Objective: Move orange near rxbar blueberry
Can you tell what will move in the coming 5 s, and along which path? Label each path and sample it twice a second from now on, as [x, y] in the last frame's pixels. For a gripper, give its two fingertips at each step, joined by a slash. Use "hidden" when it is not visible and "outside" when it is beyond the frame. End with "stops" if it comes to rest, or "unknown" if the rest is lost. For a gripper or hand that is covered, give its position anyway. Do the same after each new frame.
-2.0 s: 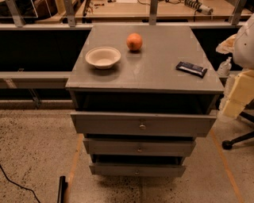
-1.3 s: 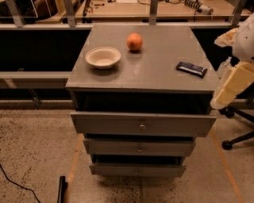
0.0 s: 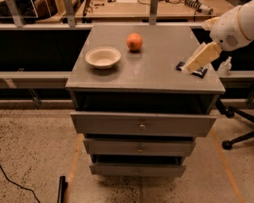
orange: [135, 42] [135, 42] [135, 42] [135, 42] [135, 42] [135, 42] [135, 42] [135, 42] [135, 42] [135, 41] [140, 38]
robot gripper: [184, 71]/[202, 25] [175, 57]/[202, 22] [169, 55]/[198, 26] [163, 55]/[191, 30] [155, 51]/[181, 29] [142, 48]/[167, 30] [132, 49]/[156, 31] [129, 48]/[151, 31] [125, 47]/[146, 31] [128, 46]/[141, 35] [134, 43]/[144, 33]

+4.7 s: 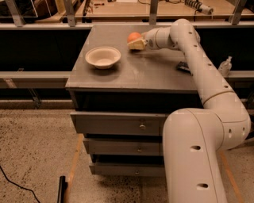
orange: [135, 41] [143, 36] [150, 31] [162, 33] [170, 39] [168, 46] [166, 54] [166, 56] [166, 57] [173, 60] [172, 61]
robot gripper: [129, 46]/[139, 36] [136, 41]/[146, 32] [143, 36]/[154, 27] [154, 39]/[166, 29] [162, 45]/[175, 34] [160, 53]/[172, 41] [158, 60]/[169, 49] [157, 62]/[170, 51] [157, 64]/[170, 50] [154, 69]/[177, 47] [154, 69]/[177, 47]

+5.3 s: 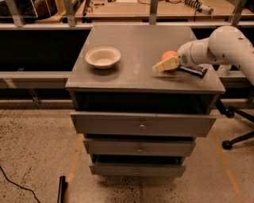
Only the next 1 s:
robot gripper: [154, 69]/[177, 47] [162, 59]/[193, 35] [169, 48]/[208, 23]

